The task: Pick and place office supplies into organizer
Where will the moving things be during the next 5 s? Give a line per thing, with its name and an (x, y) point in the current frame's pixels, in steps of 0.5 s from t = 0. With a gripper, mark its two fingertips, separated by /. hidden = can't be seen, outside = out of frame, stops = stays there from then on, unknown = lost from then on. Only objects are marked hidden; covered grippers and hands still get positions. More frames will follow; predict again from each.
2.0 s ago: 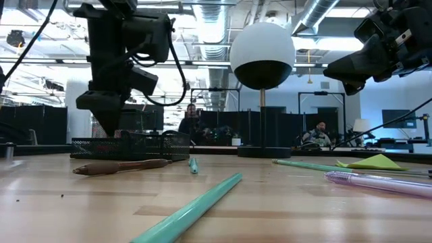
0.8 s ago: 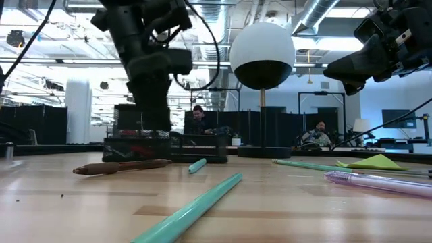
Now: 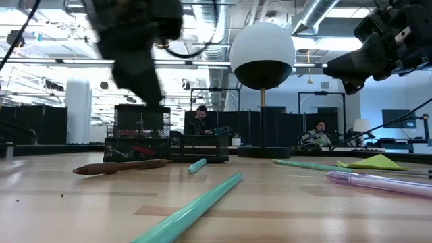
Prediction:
brown pen: (121, 167) (121, 167) (127, 166) (132, 128) (138, 79) (144, 80) (140, 79) (138, 58) (110, 84) (104, 91) (116, 91)
robot's left gripper: (161, 109)/(163, 100) (120, 129)/(127, 123) (106, 172)/(112, 174) (108, 143)/(108, 144) (123, 57)/(122, 57) (128, 70)/(128, 69) (117, 65)/(118, 65) (120, 46)/(120, 45) (84, 77)/(84, 77) (83, 76)/(83, 76) (93, 80)/(93, 79)

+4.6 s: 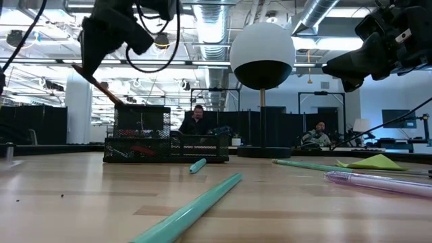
black mesh desk organizer: (161, 137) (161, 137) (162, 137) (167, 137) (173, 137) stops
brown pen: (105, 90) (119, 91) (133, 93) (145, 106) (146, 126) (146, 126) (146, 126) (146, 126) (146, 126) hidden hidden
teal pen: (198, 165) (198, 165) (198, 165) (198, 165) (198, 165) (198, 165) (198, 165) (198, 165) (208, 165) (220, 164) (212, 165)
robot's left gripper: (85, 78)/(85, 78) (102, 78)/(102, 78) (106, 77)/(106, 77) (132, 89)/(133, 88) (133, 97)/(135, 95) (163, 72)/(163, 69) (144, 7)/(150, 6) (176, 71)/(185, 63) (212, 159)/(226, 152) (209, 184)/(224, 180) (164, 170)/(177, 173)
robot's right gripper: (326, 65)/(322, 69) (326, 65)/(322, 69) (326, 65)/(322, 69) (326, 65)/(322, 69) (326, 65)/(322, 69) (325, 58)/(321, 63) (324, 48)/(320, 52) (323, 44)/(319, 49) stops

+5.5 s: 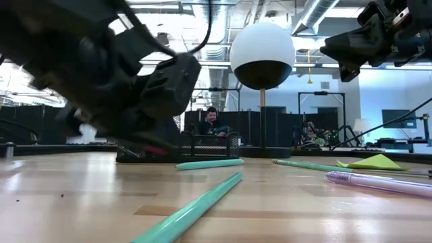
teal pen: (209, 164) (209, 164) (209, 164) (209, 164) (215, 165) (215, 165) (196, 151) (152, 56) (147, 55) (152, 76) (156, 94)
robot's left gripper: (170, 144)/(183, 142) (172, 163)/(184, 161) (202, 170)/(214, 170) (209, 175)/(221, 176) (214, 183)/(226, 185) (215, 183)/(217, 183) (211, 150)/(213, 150) (150, 43)/(151, 42) (150, 65)/(151, 65) (150, 74)/(151, 74) (156, 99)/(156, 99)

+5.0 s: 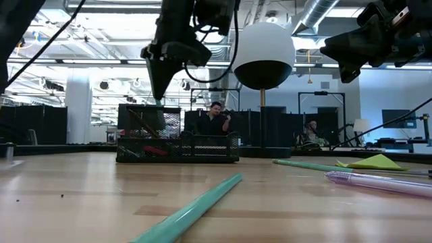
teal pen: (156, 94) (151, 124) (151, 125) (151, 125) (151, 125) hidden hidden hidden (151, 125) stops
green pencil: (186, 214) (186, 214) (186, 214) (186, 214) (188, 214) (164, 215) (134, 206) (104, 197) (86, 191) stops
robot's left gripper: (156, 99)/(156, 99) (159, 112)/(161, 113) (174, 87)/(180, 88) (218, 29)/(231, 23) (226, 130)/(253, 124) (184, 181)/(209, 182) (112, 143)/(128, 150) (131, 114)/(139, 122) (151, 5)/(150, 3) (109, 24)/(113, 21) (118, 64)/(121, 63)
robot's right gripper: (324, 43)/(320, 49) (324, 44)/(320, 49) (324, 44)/(320, 49) (324, 44)/(320, 49) (324, 42)/(319, 47) (324, 42)/(319, 48) (324, 42)/(319, 48) (324, 42)/(319, 48) (324, 42)/(319, 47) (322, 35)/(318, 40) (303, 56)/(302, 63)

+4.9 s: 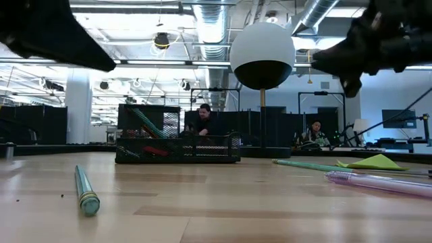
green pencil: (317, 167) (317, 167) (317, 167) (317, 167) (317, 167) (319, 167) (325, 166) (328, 166) stops
robot's left gripper: (115, 67)/(118, 65) (121, 62)/(125, 60) (122, 62)/(126, 59) (120, 66)/(124, 63) (117, 72)/(121, 69) (117, 73)/(120, 70) (118, 72)/(121, 69) stops
robot's right gripper: (311, 58)/(309, 65) (266, 93)/(268, 98) (270, 114)/(275, 117) (273, 143)/(277, 144) (299, 145)/(302, 147) (302, 170)/(306, 171) (288, 171)/(292, 170) (284, 173)/(285, 173) (287, 171)/(287, 172) (251, 144)/(251, 144) (243, 147)/(245, 147)

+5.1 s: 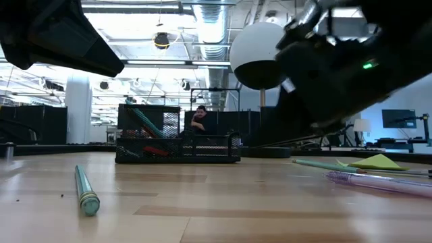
green pencil: (329, 166) (329, 166) (329, 166) (327, 166) (321, 166) (315, 167) (305, 166) (301, 166) (299, 166) stops
robot's left gripper: (120, 72)/(124, 68) (119, 73)/(123, 69) (119, 73)/(123, 70) (120, 73)/(123, 70) (119, 74)/(122, 71) (119, 74)/(123, 71) (120, 73)/(123, 70) (119, 74)/(123, 71) (123, 73)/(126, 69) (126, 90)/(129, 87) (121, 80)/(123, 80)
robot's right gripper: (246, 144)/(249, 145) (284, 138)/(293, 142) (329, 165)/(335, 164) (331, 141)/(339, 142) (324, 178)/(334, 177) (306, 179)/(317, 179) (299, 175)/(311, 175) (289, 174)/(302, 176) (304, 141)/(316, 148) (351, 148)/(345, 151) (269, 53)/(279, 65)

